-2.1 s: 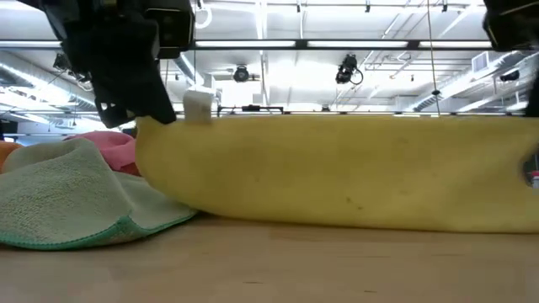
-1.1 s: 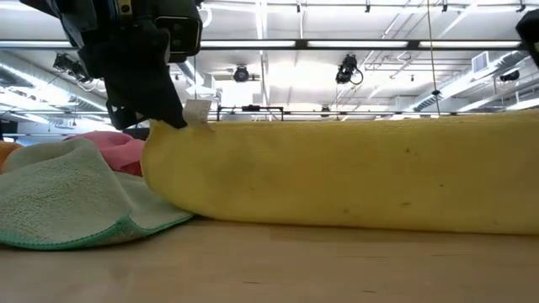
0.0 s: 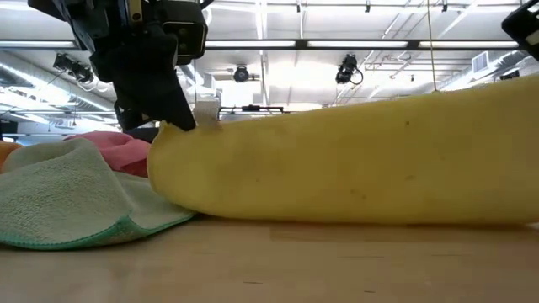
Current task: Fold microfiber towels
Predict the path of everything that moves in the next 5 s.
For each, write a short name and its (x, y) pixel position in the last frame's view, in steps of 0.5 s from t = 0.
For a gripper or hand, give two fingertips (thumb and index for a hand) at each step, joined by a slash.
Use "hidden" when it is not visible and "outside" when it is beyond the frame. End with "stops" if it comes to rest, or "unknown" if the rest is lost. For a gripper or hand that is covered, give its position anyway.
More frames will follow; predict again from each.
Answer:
yellow microfiber towel: (366, 164) (366, 175) (367, 176) (364, 171) (389, 114) (424, 117) (437, 183) (430, 191) (425, 202) stops
robot's left gripper: (193, 127)/(193, 126) (194, 128)/(195, 127) (198, 129)/(199, 129) (198, 131)/(199, 130) (273, 17)/(273, 16) outside (328, 139)/(328, 139) (325, 147)/(325, 147) (327, 144)/(330, 141) (304, 168)/(311, 162) (296, 198)/(315, 183)

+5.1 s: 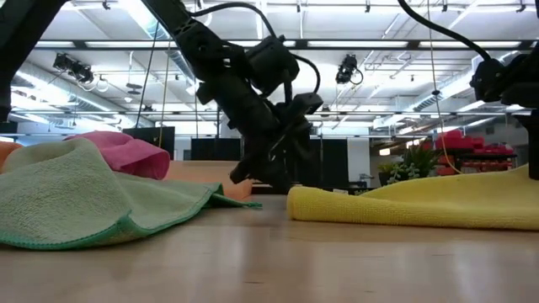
yellow microfiber towel: (425, 205) (425, 205) (425, 205) (427, 203) (429, 200) (433, 200) (431, 204) (430, 208) (430, 208) (409, 214) (404, 219)
robot's left gripper: (300, 196)/(322, 178) (302, 202)/(322, 187) (308, 202)/(317, 196) (325, 170)/(325, 170) (328, 165)/(329, 165) (329, 192)/(330, 191) (324, 195)/(328, 192) (313, 171)/(320, 165) (341, 187)/(342, 186) (319, 224)/(321, 222) (350, 147)/(352, 144)
robot's right gripper: outside outside outside outside outside outside outside (508, 149)/(516, 153) outside (508, 207)/(509, 207) (443, 141)/(443, 141)

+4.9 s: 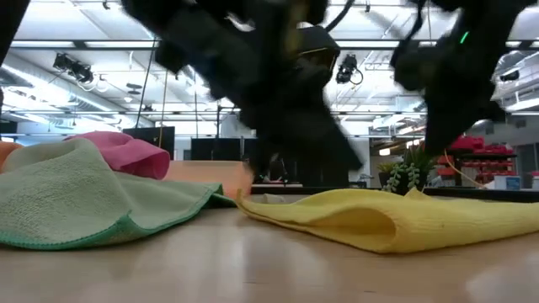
yellow microfiber towel: (404, 219) (404, 220) (446, 222) (447, 222) (451, 223) (451, 224) (451, 224) (451, 224) (452, 224) (453, 225) (457, 225)
robot's left gripper: (360, 161)/(361, 159) (314, 213)/(315, 213) (360, 198)/(361, 197) (361, 159)/(362, 159) (349, 215)/(349, 214) (362, 130)/(362, 129) (362, 128)/(338, 128) (364, 199)/(334, 220) (358, 245)/(337, 267) (352, 253)/(340, 266) (354, 269)/(354, 270)
robot's right gripper: (434, 157)/(434, 157) (524, 209)/(524, 209) (496, 197)/(496, 197) outside outside outside outside outside outside outside outside

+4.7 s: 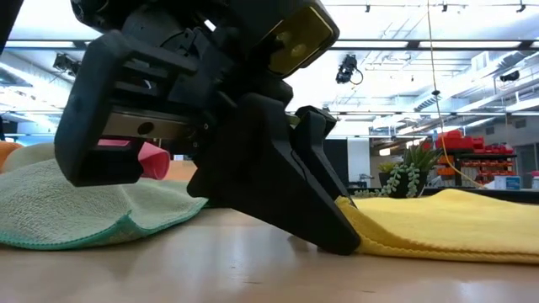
yellow microfiber towel: (453, 225) (459, 225) (459, 154) (455, 134) (444, 192) (442, 206) (437, 208) (431, 207) (432, 209) (435, 209) (437, 208)
robot's left gripper: (351, 254)/(342, 264) (368, 229)/(368, 229) (359, 99)/(359, 99) (354, 34)/(354, 32) (336, 155)/(337, 155) (335, 186)/(336, 185) (334, 184)/(337, 182) (337, 181)/(338, 180) (340, 174)/(346, 170) (336, 159)/(347, 146) (315, 183)/(342, 155)
robot's right gripper: outside outside outside outside outside outside (516, 183)/(516, 183) (507, 147)/(516, 158) (510, 188)/(510, 188) (495, 188)/(495, 188) outside

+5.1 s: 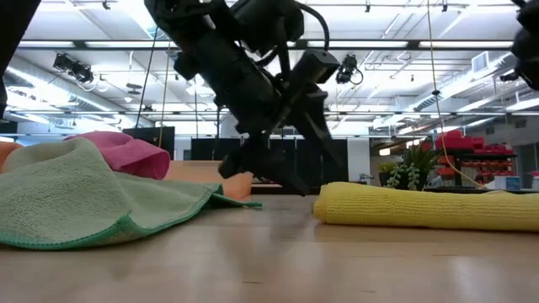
yellow microfiber towel: (438, 208) (438, 208) (438, 208) (427, 196) (373, 147) (293, 115) (251, 126) (225, 149) (215, 164) (214, 169) (214, 173)
human hand: outside outside outside outside outside outside outside outside outside (396, 57)/(263, 14) (403, 61)/(264, 27)
robot's left gripper: (309, 193)/(342, 164) (318, 218)/(357, 188) (320, 231)/(354, 211) (341, 229)/(343, 228) (312, 132)/(313, 131) (251, 102)/(252, 102) (208, 120)/(209, 120) (203, 144)/(204, 144) (198, 164)/(199, 164) (210, 157)/(217, 155) (188, 151)/(207, 147)
robot's right gripper: outside outside (509, 202)/(531, 221) (499, 205)/(500, 206) (415, 118)/(416, 119) (318, 88)/(319, 88) (257, 105)/(258, 105) (230, 129)/(230, 129) (223, 157)/(224, 157) (216, 154)/(216, 154) (217, 155)/(219, 154)

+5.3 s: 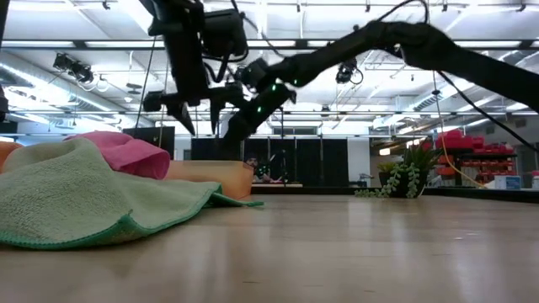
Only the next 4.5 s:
robot's left gripper: (195, 135)/(214, 133) (237, 148)/(239, 147) (229, 177)/(230, 177) (221, 166)/(221, 166) (203, 170)/(203, 170) (216, 171)/(216, 171) (231, 192)/(231, 192) (199, 179)/(199, 179) (200, 169)/(200, 169) (148, 111)/(147, 107)
robot's right gripper: (218, 146)/(221, 144) (293, 115)/(298, 119) (340, 90)/(340, 90) (374, 90)/(374, 90) (370, 84)/(370, 84) (370, 83)/(370, 83) (372, 83)/(372, 83) (370, 82)/(370, 82) (370, 73)/(370, 74) (355, 54)/(355, 54)

